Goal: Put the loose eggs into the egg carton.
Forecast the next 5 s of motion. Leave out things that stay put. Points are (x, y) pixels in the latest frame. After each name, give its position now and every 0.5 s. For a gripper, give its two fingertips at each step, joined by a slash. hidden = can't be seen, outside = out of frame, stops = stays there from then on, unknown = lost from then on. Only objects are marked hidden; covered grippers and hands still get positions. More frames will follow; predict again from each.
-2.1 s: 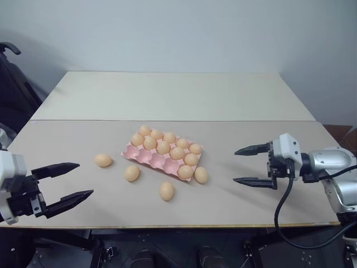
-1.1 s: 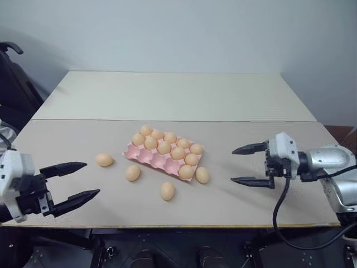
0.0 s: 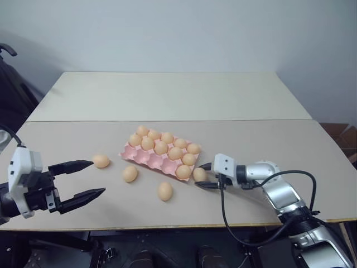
brown egg: (200, 175) (200, 170) (185, 167) (170, 164) (168, 165) (168, 165) (168, 165) (168, 165) (168, 165) hidden (166, 165)
brown egg: (165, 192) (165, 191) (165, 191) (166, 191) (164, 192) (164, 192) (164, 192) (164, 192) (159, 180) (150, 157) (152, 161)
left gripper: (94, 162)/(106, 189) (94, 162)/(106, 188) (95, 160)/(107, 187) (96, 158)/(107, 185) (76, 165)/(82, 195) (86, 172)/(86, 205) (101, 177)/(99, 212) (99, 175)/(100, 209) (91, 169)/(97, 200) (82, 164)/(92, 192) (82, 161)/(91, 189)
right gripper: (197, 167)/(195, 183) (199, 159)/(195, 177) (186, 151)/(180, 172) (172, 143)/(166, 167) (214, 154)/(214, 180) (200, 164)/(204, 193) (166, 173)/(173, 201) (155, 181)/(162, 203) (152, 173)/(155, 189) (148, 144)/(145, 162) (164, 137)/(160, 162)

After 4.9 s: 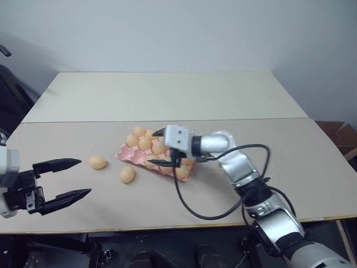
brown egg: (98, 162) (98, 162) (100, 162) (100, 161) (100, 161) (104, 159) (102, 159) (99, 161) (133, 142) (142, 149) (143, 154)
left gripper: (82, 161)/(91, 189) (80, 161)/(90, 188) (81, 162)/(91, 188) (93, 165)/(104, 188) (84, 144)/(100, 165) (96, 145)/(112, 159) (99, 149)/(112, 159) (100, 153)/(110, 162) (136, 136)/(144, 147) (147, 142)/(152, 154) (140, 136)/(148, 156)
right gripper: (152, 135)/(147, 160) (215, 145)/(211, 169) (229, 148)/(227, 174) (233, 149)/(234, 178) (232, 148)/(233, 178) (231, 149)/(233, 179) (232, 144)/(231, 174) (232, 140)/(229, 169) (230, 135)/(227, 164) (231, 135)/(226, 164) (234, 133)/(228, 161)

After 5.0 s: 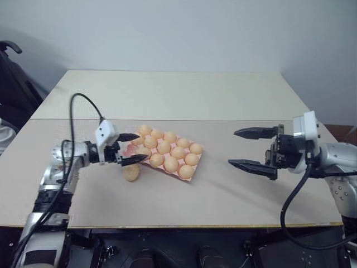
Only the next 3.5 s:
brown egg: (132, 173) (133, 173) (133, 173) (133, 173) (115, 162) (132, 141) (133, 156) (133, 156)
left gripper: (140, 136)/(148, 156) (115, 159)/(123, 182) (120, 164)/(129, 185) (137, 164)/(147, 179) (117, 155)/(131, 166) (133, 134)/(145, 143) (127, 134)/(140, 151) (107, 133)/(120, 154)
right gripper: (234, 133)/(228, 161) (237, 142)/(238, 173) (238, 144)/(240, 175) (238, 144)/(240, 175) (238, 143)/(240, 175) (238, 142)/(238, 173) stops

